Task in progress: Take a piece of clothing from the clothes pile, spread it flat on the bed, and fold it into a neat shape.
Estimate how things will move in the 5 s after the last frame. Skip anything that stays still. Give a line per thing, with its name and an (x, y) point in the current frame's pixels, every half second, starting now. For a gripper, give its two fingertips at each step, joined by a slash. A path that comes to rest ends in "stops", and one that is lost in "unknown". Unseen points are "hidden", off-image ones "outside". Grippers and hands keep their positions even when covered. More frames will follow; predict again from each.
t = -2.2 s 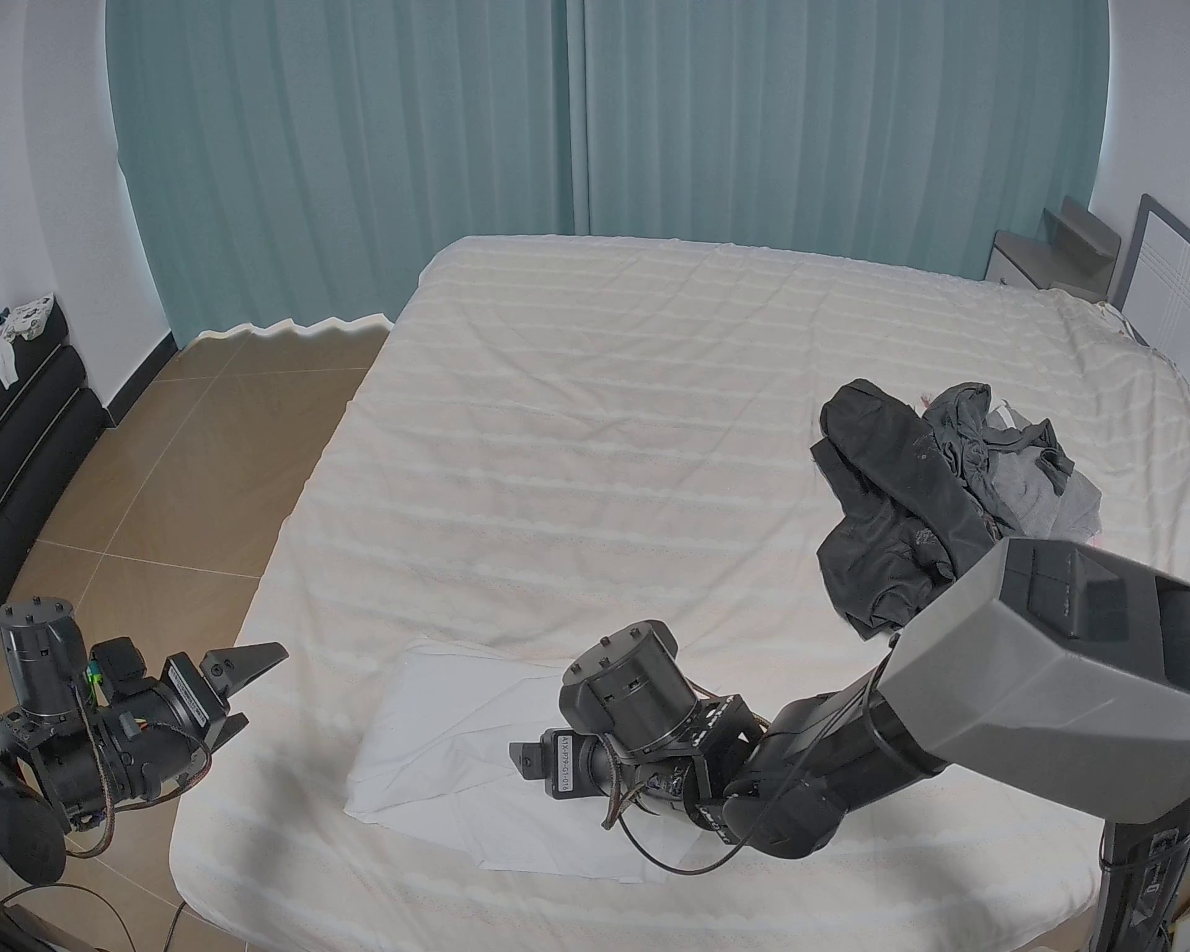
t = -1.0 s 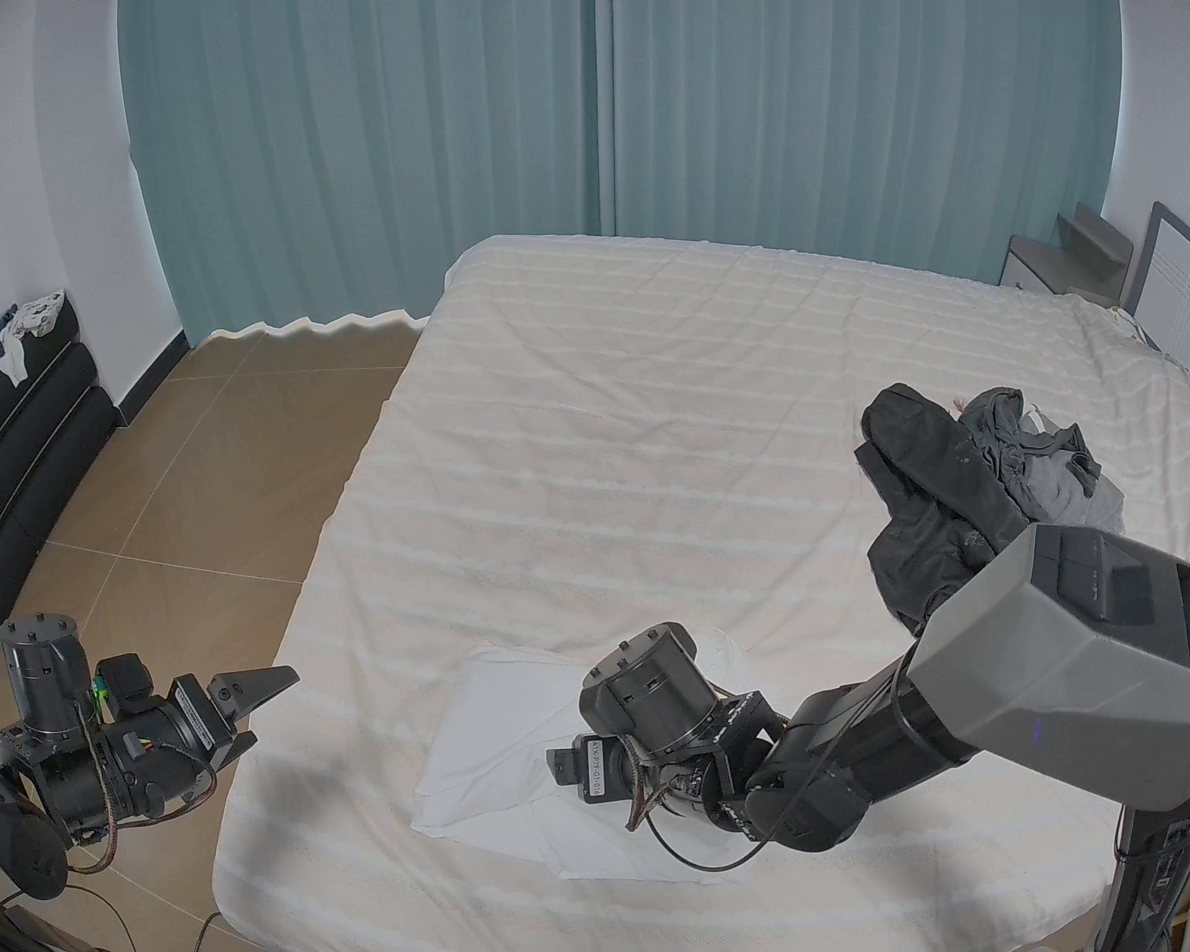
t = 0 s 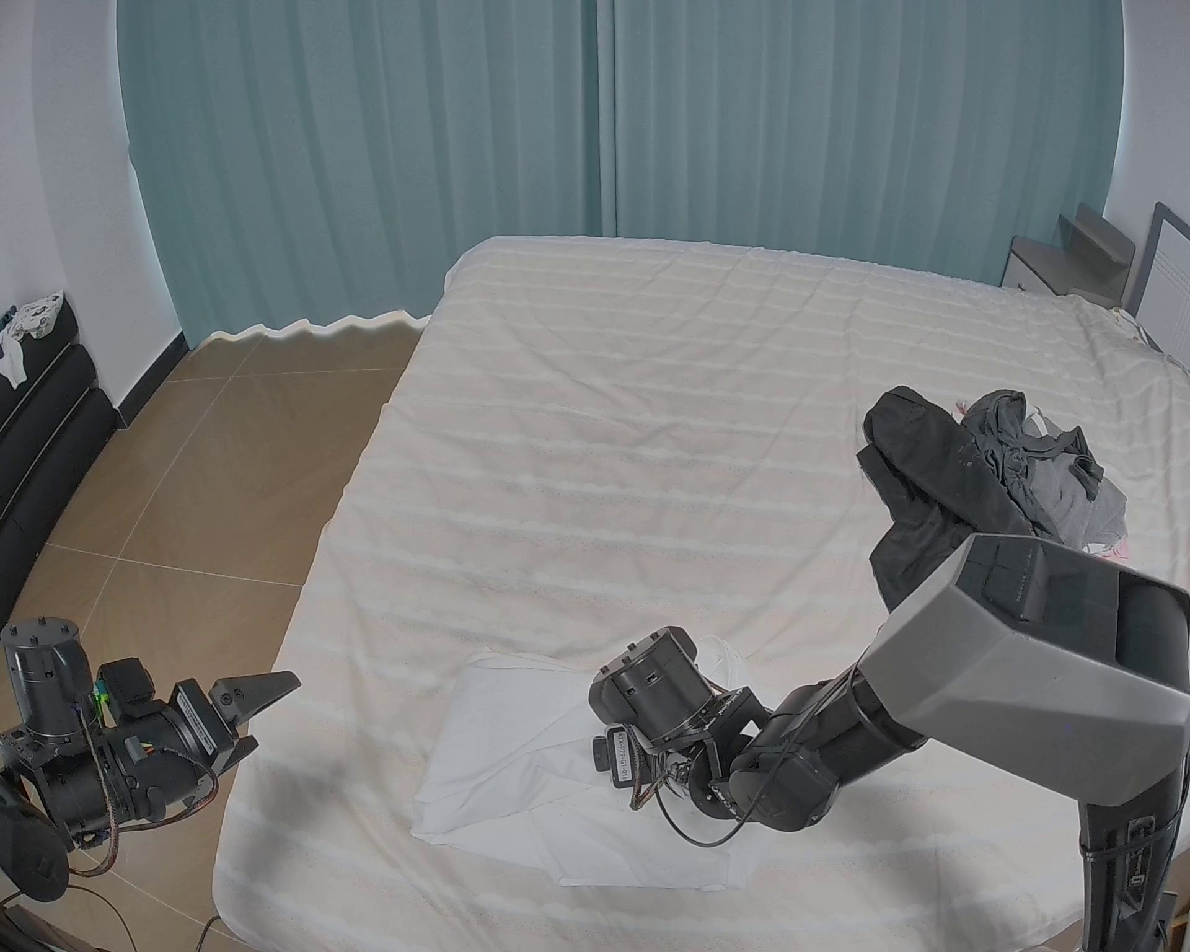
white garment: (597, 770) (599, 770) (604, 773) (615, 773) (624, 773) stops
robot's right gripper: (599, 730)/(694, 717) (666, 734)/(672, 733) (722, 765)/(728, 764) (765, 774)/(770, 774) (794, 784)/(800, 784) (789, 791)/(820, 788) (767, 711)/(845, 715) (755, 679)/(808, 686) (803, 650)/(807, 651) (805, 662)/(829, 669) (778, 706)/(861, 711)

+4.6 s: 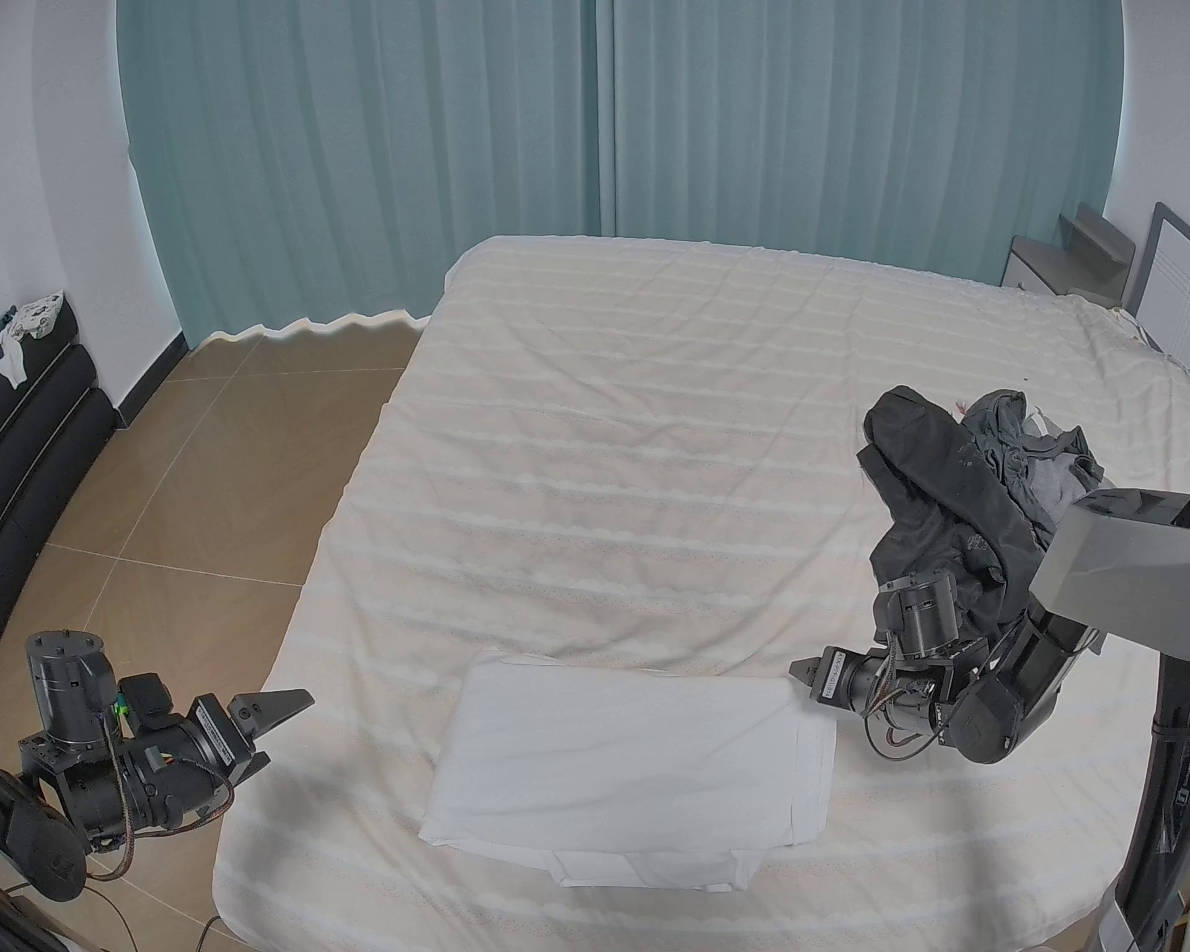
robot's left gripper: (263, 754)/(302, 699) (263, 755)/(303, 699) (263, 754)/(303, 699) (263, 754)/(303, 698) (263, 754)/(303, 698) (299, 714)/(356, 671) (391, 696)/(457, 678) (433, 721)/(500, 709) (450, 727)/(517, 716) (466, 728)/(534, 719) (474, 730)/(536, 723)
robot's right gripper: (794, 659)/(848, 674) (773, 717)/(860, 715) (809, 751)/(898, 728) (870, 755)/(955, 737) (812, 763)/(902, 743) (775, 757)/(857, 761) (767, 755)/(843, 769) (756, 753)/(829, 771) (743, 745)/(813, 767) (711, 756)/(783, 773) (698, 752)/(764, 765)

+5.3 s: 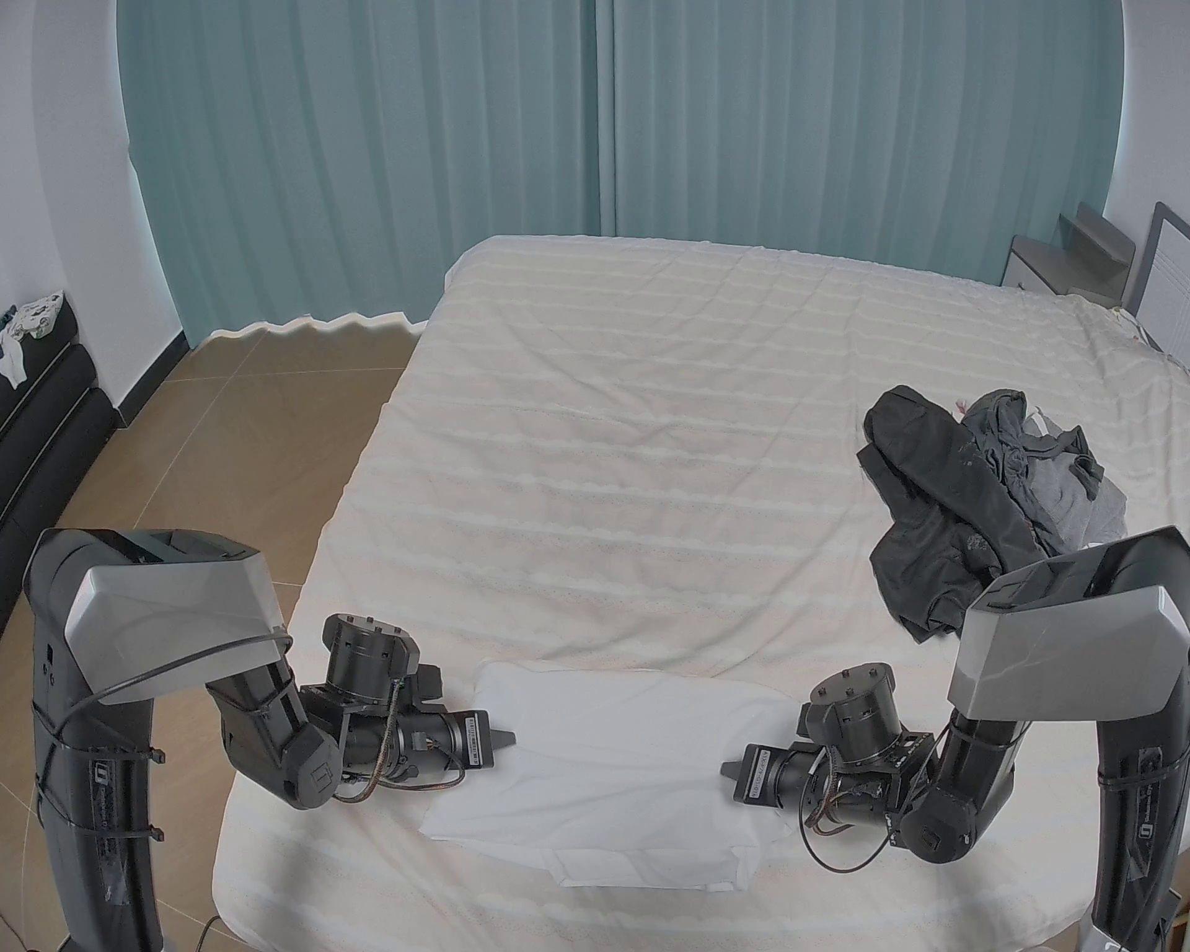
robot's left gripper: (502, 734)/(509, 733) (490, 721)/(497, 720) (492, 714)/(501, 713) (499, 706)/(508, 705) (508, 713)/(516, 712) (516, 728)/(525, 727) (514, 736)/(523, 735) (512, 745)/(521, 744) (514, 750)/(523, 749) (512, 756)/(521, 755) (509, 740)/(518, 739)
robot's right gripper: (725, 758)/(732, 759) (724, 756)/(732, 757) (725, 758)/(733, 759) (727, 758)/(735, 760) (735, 760)/(743, 761) (747, 762)/(755, 763) stops

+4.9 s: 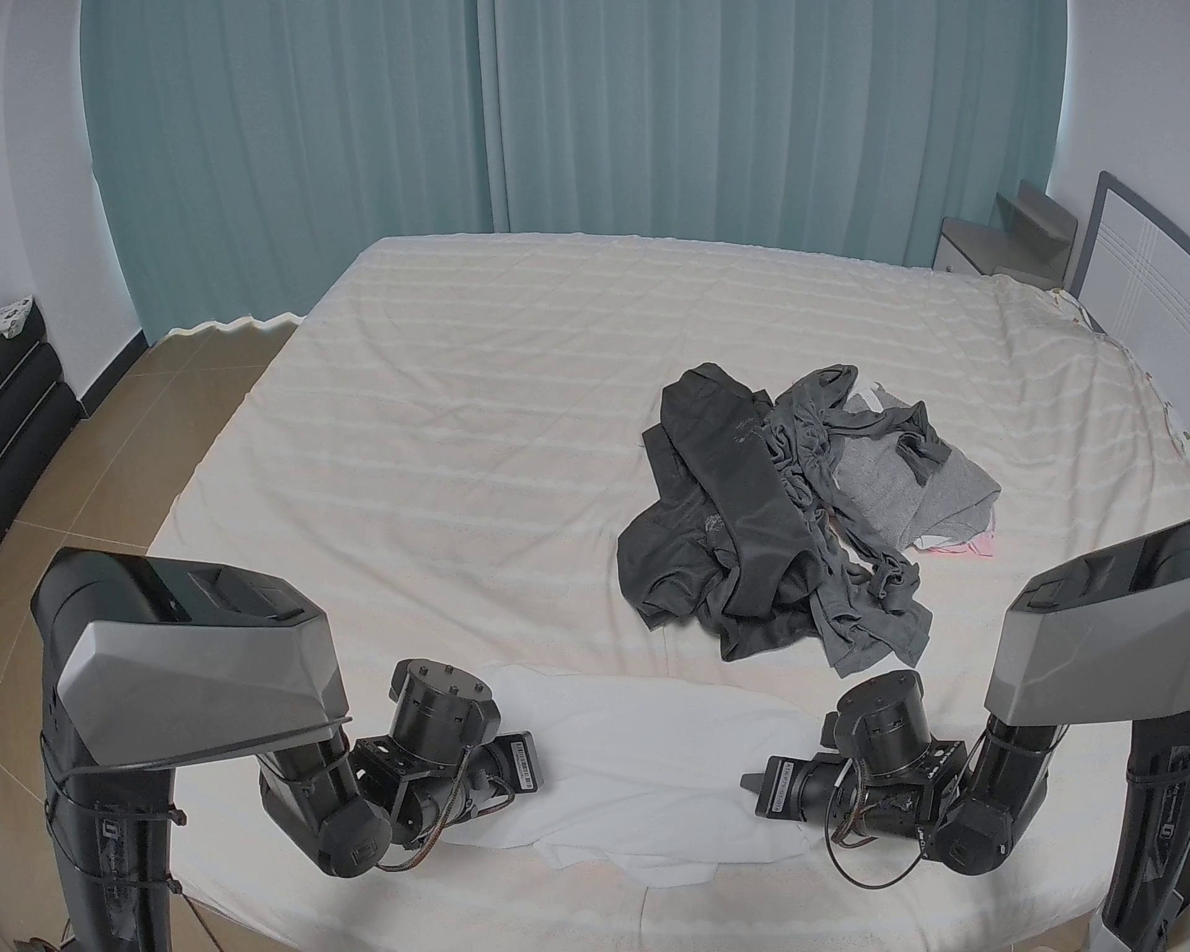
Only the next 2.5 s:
robot's left gripper: (510, 741)/(519, 740) (501, 750)/(521, 747) (426, 733)/(508, 713) (314, 680)/(389, 655) (177, 723)/(243, 706) (37, 769)/(96, 774)
robot's right gripper: (744, 770)/(752, 771) (741, 769)/(751, 771) (760, 760)/(832, 770) (913, 692)/(980, 709) (1053, 721)/(1110, 732) (1132, 763)/(1183, 745)

